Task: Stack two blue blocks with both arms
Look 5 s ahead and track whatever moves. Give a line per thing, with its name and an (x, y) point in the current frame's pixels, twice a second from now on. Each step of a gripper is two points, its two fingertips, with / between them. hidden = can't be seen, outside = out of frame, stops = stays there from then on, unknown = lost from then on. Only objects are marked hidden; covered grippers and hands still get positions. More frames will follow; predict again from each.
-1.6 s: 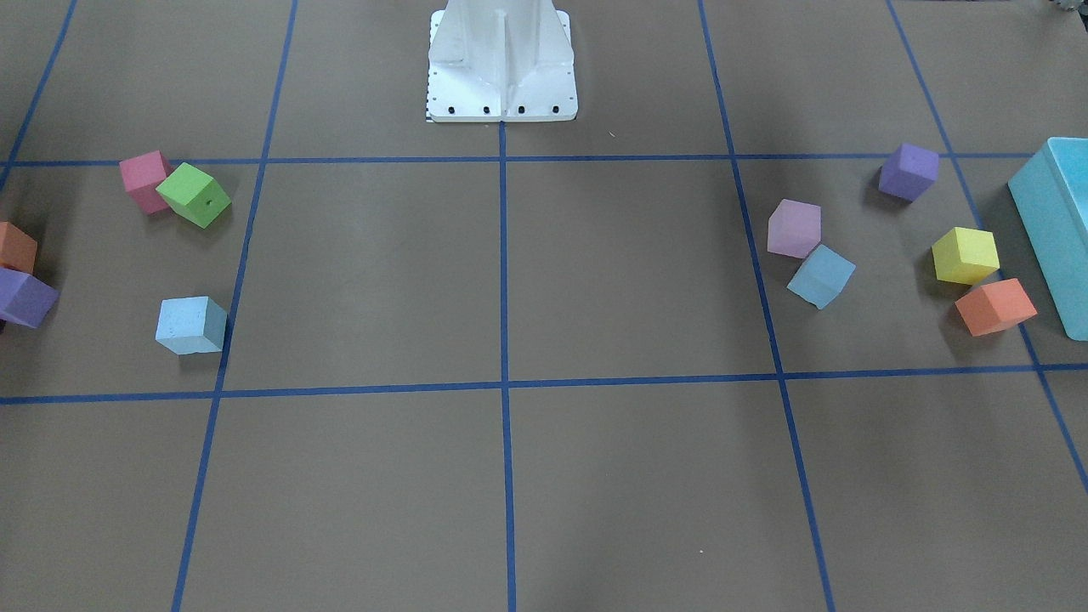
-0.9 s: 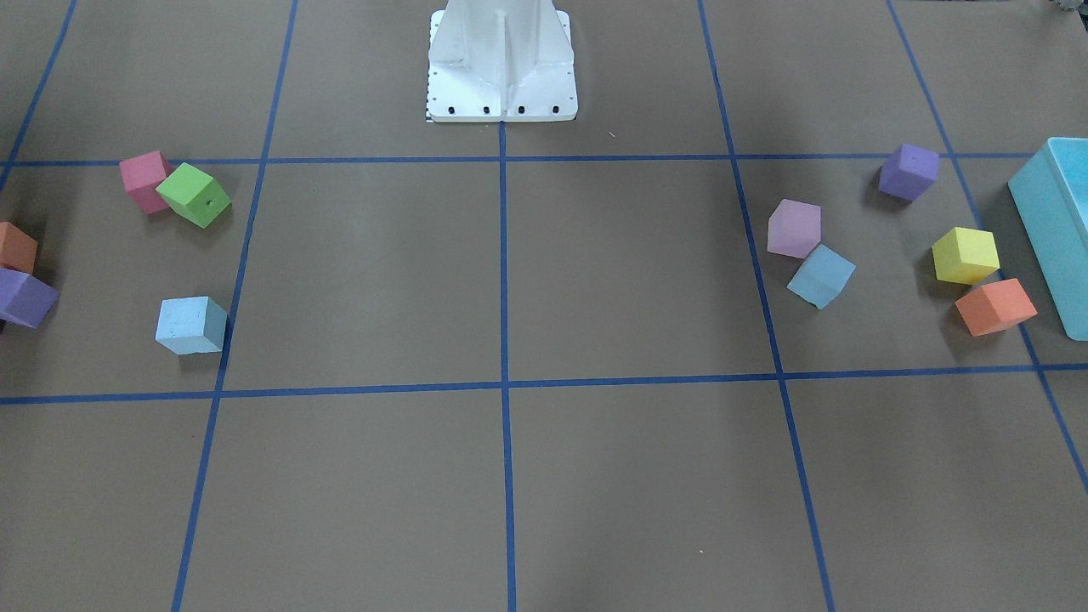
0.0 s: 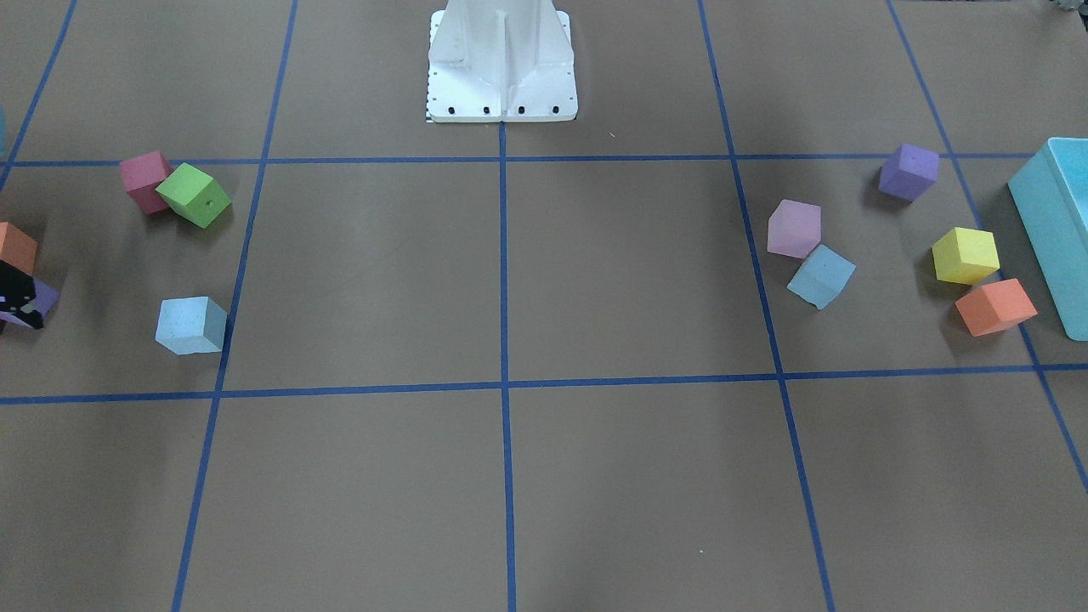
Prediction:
light blue block: (190, 325) (190, 325) (190, 325) (190, 325) (186, 327) (196, 327) (291, 322) (345, 311) (411, 292) (477, 273) (505, 267)
robot's right gripper: (37, 326)/outside (160, 328)/(88, 338) (202, 322)/(134, 327) (216, 321)/(150, 327) (214, 326)/(153, 333) (225, 325)/(183, 331) (321, 321)/(279, 329) (437, 301)/(397, 302) (515, 274)/(478, 271) (522, 270)/(486, 268) (524, 275)/(487, 273)

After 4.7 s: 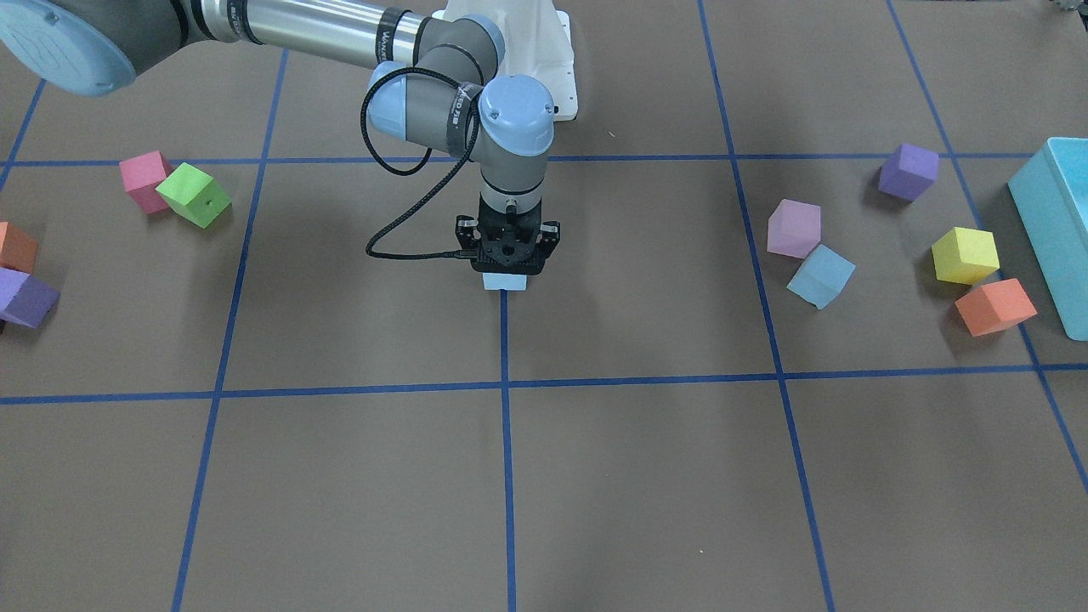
robot's left gripper: outside outside outside outside outside outside/(1031, 267) (995, 300)/(925, 267) (904, 295)/(848, 259) (876, 298)/(825, 262) (864, 293)/(815, 258) (851, 288)/(803, 256)
robot's right gripper: (524, 271)/(488, 269) (524, 277)/(486, 275) (544, 280)/(479, 280) (397, 346)/(318, 353) (195, 386)/(101, 402) outside outside outside stops

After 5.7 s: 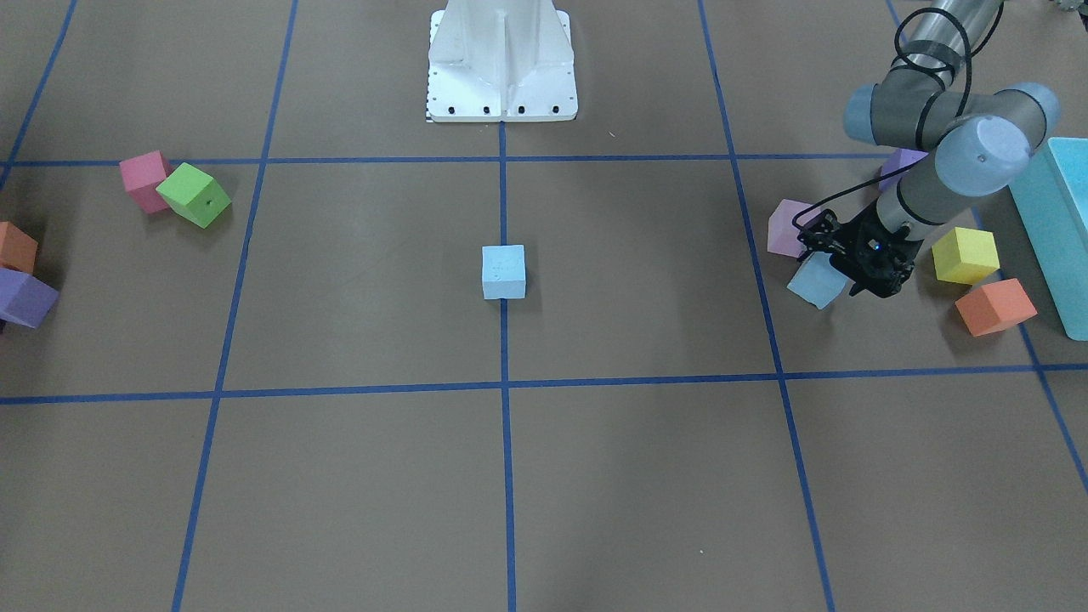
light blue block: (821, 275) (822, 280) (789, 294) (736, 312) (645, 287) (542, 249) (511, 242) (505, 244) stops
robot's left gripper: (850, 293)/(802, 262) (843, 294)/(801, 266) (831, 299)/(800, 279) (767, 322)/(733, 301) (664, 310)/(624, 295) (557, 249)/(516, 244) (528, 240)/(490, 239) (520, 243)/(482, 243) (520, 250)/(483, 249) (529, 251)/(479, 250) (536, 259)/(475, 256)

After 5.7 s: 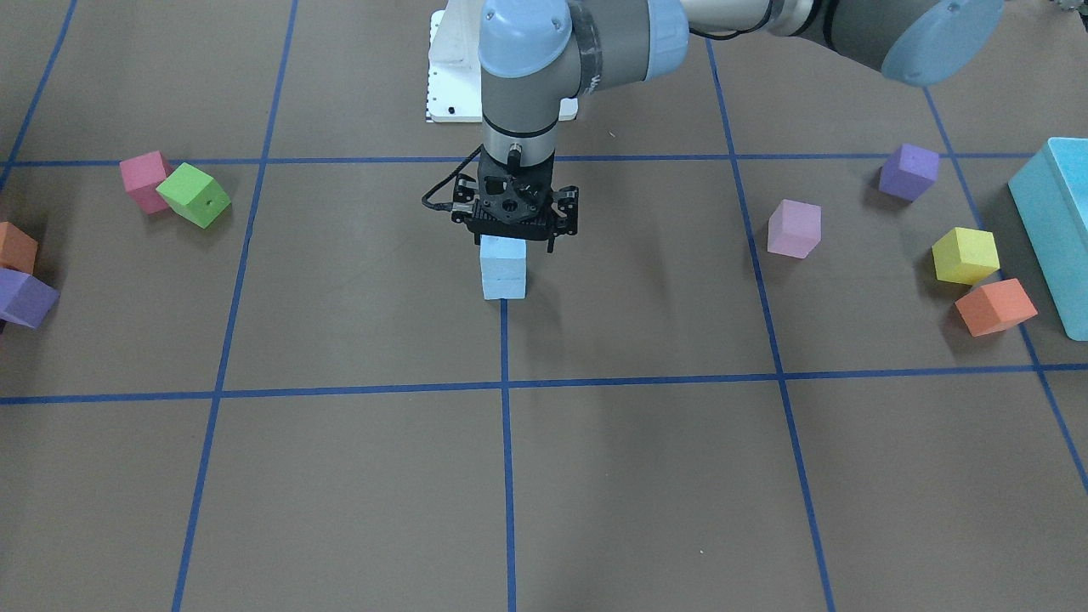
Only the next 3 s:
robot's left gripper: (576, 241)/(510, 231) (713, 258)/(643, 240) (970, 253)/(900, 239) outside/(1067, 217) outside stops

